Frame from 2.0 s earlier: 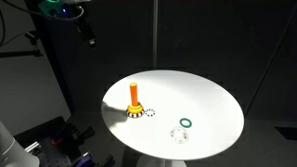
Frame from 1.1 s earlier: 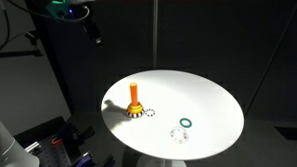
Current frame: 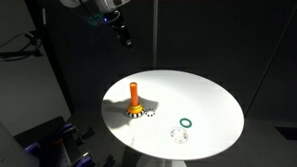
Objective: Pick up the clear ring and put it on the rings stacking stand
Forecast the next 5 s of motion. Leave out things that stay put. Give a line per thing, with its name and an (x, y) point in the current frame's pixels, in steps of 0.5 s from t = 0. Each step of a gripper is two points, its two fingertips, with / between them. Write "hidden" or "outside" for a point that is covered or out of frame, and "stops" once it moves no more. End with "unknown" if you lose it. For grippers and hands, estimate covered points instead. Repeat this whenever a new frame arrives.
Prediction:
gripper: (131, 49)/(125, 46) (140, 55)/(136, 52) (147, 65)/(144, 61) (151, 77)/(149, 71) (152, 86)/(150, 79) (153, 85)/(150, 79) (152, 97)/(150, 90) (151, 105)/(150, 96) (152, 109)/(151, 100) (157, 108)/(156, 99) (165, 111)/(163, 102)

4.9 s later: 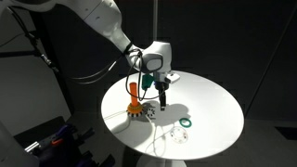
gripper: (162, 110)/(161, 101) (170, 115)/(169, 106) (175, 124)/(173, 114) (177, 129)/(174, 118) (178, 130)/(175, 120) (179, 132)/(175, 121) (180, 132)/(176, 121) (184, 133)/(179, 122) (185, 135)/(180, 122) (184, 135)/(179, 122) (183, 136)/(177, 123)

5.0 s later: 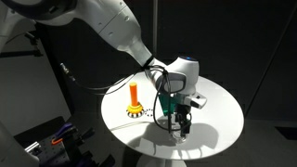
clear plastic ring: (179, 135) (179, 135) (179, 135) (179, 135) (178, 130) (174, 112) (167, 96) (155, 86) (142, 81) (133, 81) (132, 82)
gripper: (183, 136)/(177, 123) (181, 140)/(176, 126) (181, 143)/(176, 129) (181, 144)/(176, 130) (182, 138)/(177, 125) (180, 120)/(174, 109) (171, 102)/(165, 93) (158, 91)/(152, 83) (145, 85)/(139, 78) (135, 85)/(129, 79) (135, 86)/(128, 80)

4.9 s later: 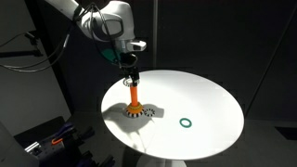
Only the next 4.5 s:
clear plastic ring: (131, 82) (133, 83) (133, 85) (134, 94) (135, 103) stops
gripper: (135, 87)/(128, 80) (137, 86)/(130, 81) (137, 90)/(130, 84) (137, 92)/(129, 86) (137, 89)/(130, 82) (143, 88)/(137, 80) (149, 90)/(142, 82) (151, 100)/(145, 91) (151, 111)/(145, 101) (150, 115)/(144, 105)

